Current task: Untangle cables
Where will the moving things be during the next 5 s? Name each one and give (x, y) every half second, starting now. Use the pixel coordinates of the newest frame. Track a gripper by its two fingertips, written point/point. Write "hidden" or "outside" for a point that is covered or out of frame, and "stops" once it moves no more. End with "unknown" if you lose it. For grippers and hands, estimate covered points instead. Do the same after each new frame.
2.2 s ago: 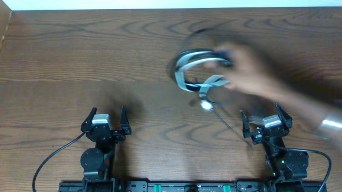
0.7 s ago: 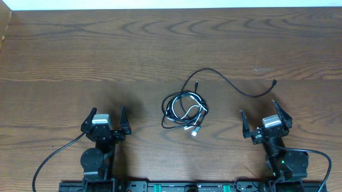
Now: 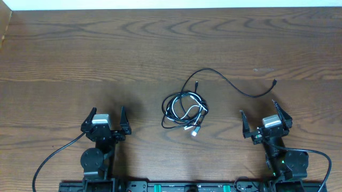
robot's left gripper: (97, 109)/(123, 108) (97, 109)/(123, 108) (97, 109)/(123, 108) (97, 109)/(123, 108) (97, 109)/(123, 108) (101, 111)/(127, 110) (94, 84)/(123, 84) (108, 71)/(135, 72) (141, 73)/(165, 78) (144, 80)/(165, 77) (131, 84)/(156, 76)
robot's right gripper: (243, 113)/(272, 103) (243, 113)/(272, 103) (243, 113)/(272, 103) (243, 113)/(272, 103) (242, 113)/(272, 103) (242, 113)/(270, 104) (245, 99)/(275, 89) (238, 81)/(266, 70) (226, 74)/(248, 64) (210, 80)/(224, 73) (194, 93)/(207, 86)

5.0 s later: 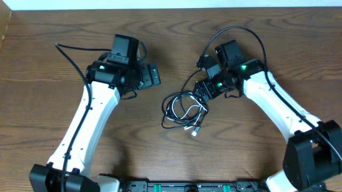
black cable: (193, 101) (193, 101) (193, 101) (193, 101) (193, 101) (193, 101) (195, 97) (202, 74) (207, 78) (212, 81) (213, 82)
white cable: (187, 110) (187, 110) (187, 110) (187, 110) (187, 110) (187, 110) (189, 104) (200, 72) (206, 79) (213, 86) (214, 87)
robot's left gripper: (131, 84)/(156, 76) (127, 85)/(152, 75) (127, 85)/(152, 75) (127, 85)/(152, 75) (127, 85)/(152, 75) (127, 85)/(152, 75) (127, 85)/(152, 75) (128, 83)/(153, 74) (136, 76)/(160, 69) (156, 81)/(179, 81) (185, 87)/(203, 100)
robot's right gripper: (194, 93)/(207, 86) (193, 92)/(206, 85) (195, 89)/(205, 85) (188, 103)/(197, 99) (194, 102)/(197, 100) (195, 103)/(199, 101) (200, 93)/(200, 93) (214, 50)/(214, 50) (234, 70)/(235, 70) (225, 68)/(247, 71) (250, 67)/(272, 75)

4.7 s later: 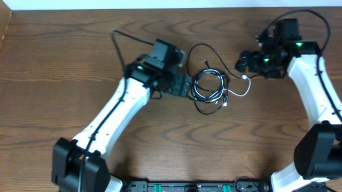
black cable: (213, 82) (213, 82) (213, 82) (213, 82) (213, 82) (212, 82) (204, 82) (202, 71) (200, 66) (199, 62) (198, 59)
white cable: (214, 87) (214, 87) (214, 87) (214, 87) (214, 87) (213, 87) (204, 86) (199, 70) (196, 62) (193, 56) (192, 53)
robot's left gripper: (168, 81)/(191, 87) (198, 89)/(210, 108) (203, 91)/(211, 106) (205, 93)/(211, 105) (204, 96)/(209, 106) (207, 102)/(207, 103) (197, 99)/(197, 100) (192, 74)/(193, 74) (191, 54)/(191, 53) (191, 52)/(191, 52) (190, 49)/(191, 48)
robot's right gripper: (237, 66)/(259, 71) (251, 68)/(273, 76) (251, 69)/(273, 76) (251, 69)/(273, 76) (251, 69)/(273, 76) (251, 69)/(273, 76) (251, 68)/(273, 76) (242, 66)/(262, 72) (221, 63)/(232, 62) (197, 58)/(207, 59) (203, 59)/(203, 59)

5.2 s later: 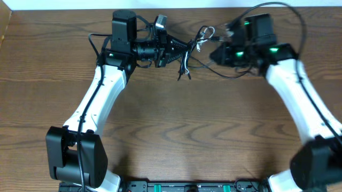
black cable: (197, 58) (211, 53) (217, 65) (197, 74) (183, 70) (183, 69) (182, 69) (182, 68) (181, 67) (184, 69) (184, 77)
white cable: (191, 52) (193, 50) (191, 60) (183, 70) (182, 70) (185, 68) (185, 69) (185, 68) (184, 68) (183, 70) (170, 83)
robot's left gripper: (190, 48)/(190, 47) (187, 48)/(188, 48) (184, 57)/(184, 56) (181, 69)/(182, 68) (184, 62)/(184, 61) (186, 54)/(186, 53) (186, 54)/(187, 53) (187, 52)/(187, 51) (187, 52)/(187, 51) (184, 55)/(185, 54) (164, 71)/(165, 70)
robot's right gripper: (213, 55)/(213, 55) (273, 35)/(273, 35) (322, 44)/(322, 44) (266, 50)/(278, 55) (229, 59)/(244, 60) (200, 82)/(211, 74) (193, 88)/(197, 80) (189, 88)/(193, 80) (187, 87)/(189, 84) (199, 75)/(199, 75) (231, 53)/(231, 53)

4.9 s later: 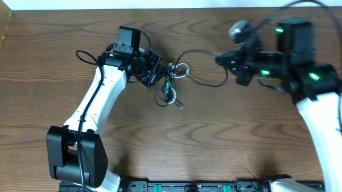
black cable: (181, 78) (198, 73) (198, 74) (185, 92) (177, 97) (174, 99) (174, 98) (174, 98) (174, 96) (175, 93) (169, 93)
white cable: (172, 83) (164, 84) (172, 78) (172, 79) (164, 84) (161, 86) (159, 86) (159, 86) (159, 84) (164, 78) (155, 78)
robot's left gripper: (166, 70)/(167, 70) (163, 71)/(163, 70) (173, 73)/(173, 72) (169, 72)/(169, 72) (158, 71)/(158, 70) (158, 71)/(159, 70) (158, 71)/(158, 70) (157, 70)/(157, 69) (157, 70)/(158, 69) (158, 68)/(159, 68) (150, 60)/(153, 59)
robot's right gripper: (220, 58)/(220, 58) (279, 39)/(279, 39) (274, 40)/(274, 40) (250, 41)/(270, 46) (209, 63)/(227, 58) (180, 78)/(194, 69) (165, 81)/(177, 73) (160, 82)/(170, 75) (161, 79)/(164, 78) (166, 77)/(166, 77) (191, 60)/(191, 60)

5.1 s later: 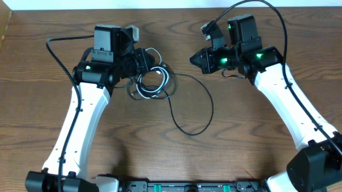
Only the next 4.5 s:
black cable: (167, 93) (168, 94) (168, 94) (168, 94) (168, 94) (168, 94) (170, 93) (178, 99) (185, 99) (187, 100)
white cable: (153, 78) (154, 79) (155, 79) (155, 79) (155, 79) (155, 80) (158, 79) (172, 84) (179, 82) (184, 86)
robot's left gripper: (151, 60)/(153, 59) (130, 62)/(139, 59) (134, 70)/(142, 71) (138, 79)/(146, 82) (137, 76)/(145, 79) (140, 80)/(144, 81) (142, 75)/(143, 75) (158, 79)/(159, 79) (168, 79)/(169, 79) (175, 81)/(176, 81)
robot's right gripper: (190, 61)/(190, 61) (187, 65)/(194, 62) (193, 69)/(201, 67) (193, 69)/(202, 66) (194, 69)/(202, 67) (194, 69)/(203, 67) (194, 69)/(204, 66) (187, 72)/(198, 69) (188, 80)/(198, 78) (193, 88)/(201, 88)

